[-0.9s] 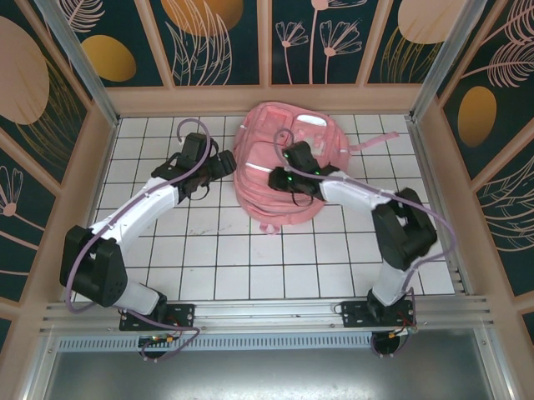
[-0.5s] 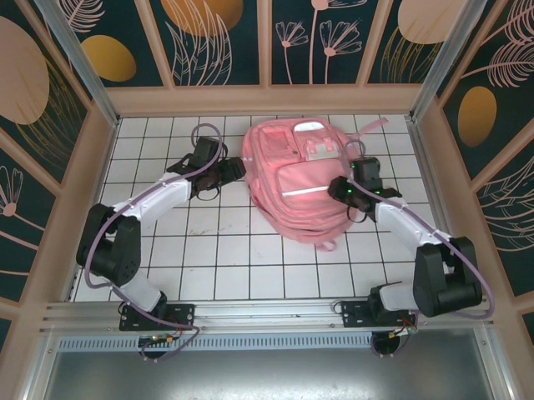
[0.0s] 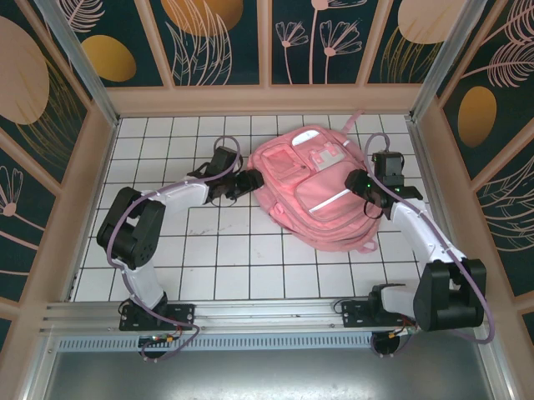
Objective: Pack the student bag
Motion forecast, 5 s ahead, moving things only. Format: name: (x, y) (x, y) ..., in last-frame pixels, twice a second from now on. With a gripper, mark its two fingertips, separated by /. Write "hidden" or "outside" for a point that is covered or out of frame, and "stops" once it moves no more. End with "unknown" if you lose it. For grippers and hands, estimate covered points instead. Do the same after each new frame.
pink backpack: (315, 187) (316, 186) (317, 181) (315, 169) (316, 167) (318, 166) (318, 164) (315, 163) (300, 162) (284, 162) (281, 162)
robot's left gripper: (246, 189)/(260, 182) (261, 197)/(262, 197) (261, 192)/(262, 191) (271, 199)/(271, 199) (281, 193)/(281, 193) (281, 193)/(281, 193) (281, 194)/(281, 194) (272, 196)/(272, 196) (229, 182)/(229, 181) (214, 179)/(225, 171) (263, 206)/(276, 196)
robot's right gripper: (351, 180)/(360, 185) (302, 205)/(313, 206) (294, 224)/(304, 225) (316, 206)/(327, 207) (297, 221)/(308, 220) (296, 224)/(306, 225) (290, 213)/(296, 214) (299, 213)/(299, 213) (315, 218)/(316, 218) (311, 218)/(311, 218) (296, 222)/(297, 222)

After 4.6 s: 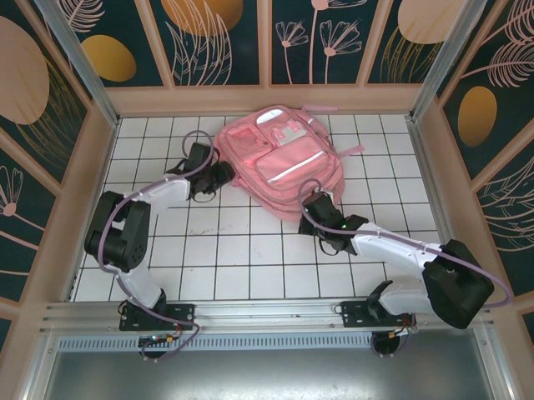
pink backpack: (281, 162) (280, 162) (280, 162) (274, 165) (266, 168) (266, 168) (267, 167) (262, 168) (259, 170) (253, 169) (258, 173)
robot's left gripper: (218, 182)/(230, 174) (271, 209)/(283, 199) (282, 213)/(283, 212) (252, 211)/(252, 210) (213, 205)/(222, 195) (253, 222)/(265, 209) (275, 211)/(275, 211) (248, 213)/(249, 213) (231, 211)/(232, 211) (234, 211)/(235, 211) (267, 216)/(273, 211)
robot's right gripper: (307, 219)/(308, 219) (296, 222)/(296, 222) (296, 222)/(296, 222) (301, 219)/(301, 219) (293, 218)/(293, 218) (288, 219)/(288, 219) (288, 220)/(288, 220) (295, 212)/(295, 212) (310, 199)/(310, 199) (306, 190)/(312, 190) (318, 165)/(339, 170)

